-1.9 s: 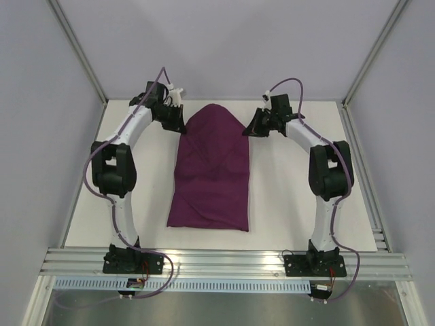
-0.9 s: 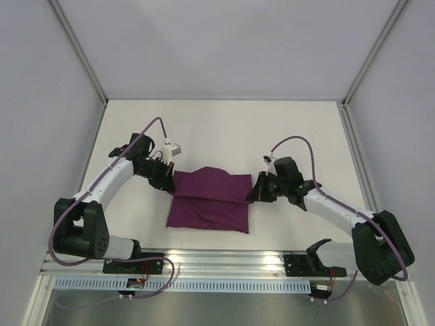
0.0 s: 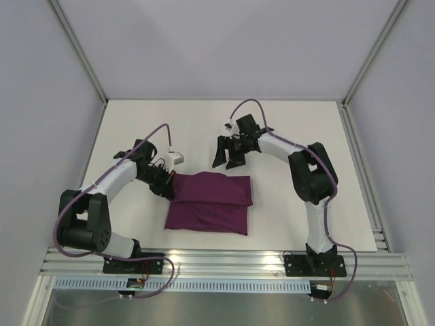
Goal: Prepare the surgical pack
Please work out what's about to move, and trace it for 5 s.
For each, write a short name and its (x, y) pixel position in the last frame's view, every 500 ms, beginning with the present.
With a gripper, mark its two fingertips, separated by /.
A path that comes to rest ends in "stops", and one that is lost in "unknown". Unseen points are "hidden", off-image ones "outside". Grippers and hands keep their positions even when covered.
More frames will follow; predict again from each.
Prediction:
purple surgical drape pack: (209, 202) (209, 202) (209, 200) (209, 202) (208, 205) (208, 207) (208, 207) (207, 203) (206, 191) (205, 183) (205, 183)
robot's left gripper: (174, 197)/(174, 197) (174, 197)/(174, 197) (174, 197)/(174, 197) (170, 193)/(176, 199) (164, 185)/(173, 194) (165, 187)/(175, 194) (173, 198)/(174, 199) (173, 199)/(173, 199) (167, 171)/(172, 175) (166, 167)/(174, 189) (175, 185)/(176, 206)
robot's right gripper: (213, 166)/(226, 167) (210, 177)/(213, 178) (210, 170)/(211, 171) (209, 182)/(209, 182) (206, 242)/(209, 238) (207, 232)/(221, 215) (244, 204)/(254, 203) (241, 209)/(241, 209) (239, 158)/(240, 158) (246, 179)/(257, 181) (217, 211)/(219, 211)

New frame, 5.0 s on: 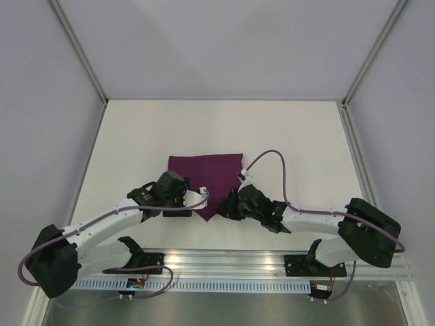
purple surgical drape pack: (205, 183) (205, 183) (205, 182) (205, 181) (204, 180) (201, 178) (199, 176) stops
robot's left gripper: (175, 185)/(176, 206) (177, 193)/(177, 200) (178, 195)/(178, 195) (180, 194)/(180, 194) (180, 194)/(180, 194) (179, 196)/(179, 196) (178, 199)/(178, 199) (177, 197)/(177, 197) (175, 200)/(175, 200) (168, 199)/(168, 216) (177, 174)/(186, 195)
robot's right gripper: (217, 211)/(218, 211) (203, 209)/(204, 210) (197, 206)/(197, 206) (190, 193)/(190, 193) (198, 185)/(198, 185) (216, 176)/(216, 176) (209, 179)/(209, 179) (190, 182)/(190, 182) (225, 188)/(225, 188) (242, 168)/(258, 175) (225, 167)/(241, 168)

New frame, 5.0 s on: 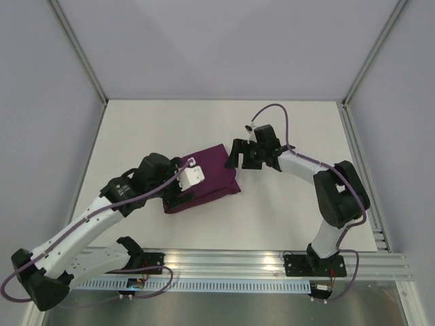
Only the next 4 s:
purple surgical drape pack: (196, 178) (196, 178) (195, 181) (213, 161) (262, 132) (282, 123) (286, 122) stops
robot's left gripper: (177, 175)/(185, 196) (174, 181)/(182, 199) (136, 168)/(152, 187) (120, 174)/(139, 191) (123, 173)/(140, 190) (122, 170)/(139, 187) (124, 171)/(141, 188) (122, 184)/(141, 200) (126, 194)/(145, 209)
robot's right gripper: (225, 165)/(241, 167) (221, 178)/(230, 179) (221, 179)/(221, 179) (238, 163)/(238, 163) (293, 131)/(293, 131) (311, 126)/(313, 128) (327, 127)/(345, 139) (323, 159)/(344, 171) (309, 180)/(327, 192)

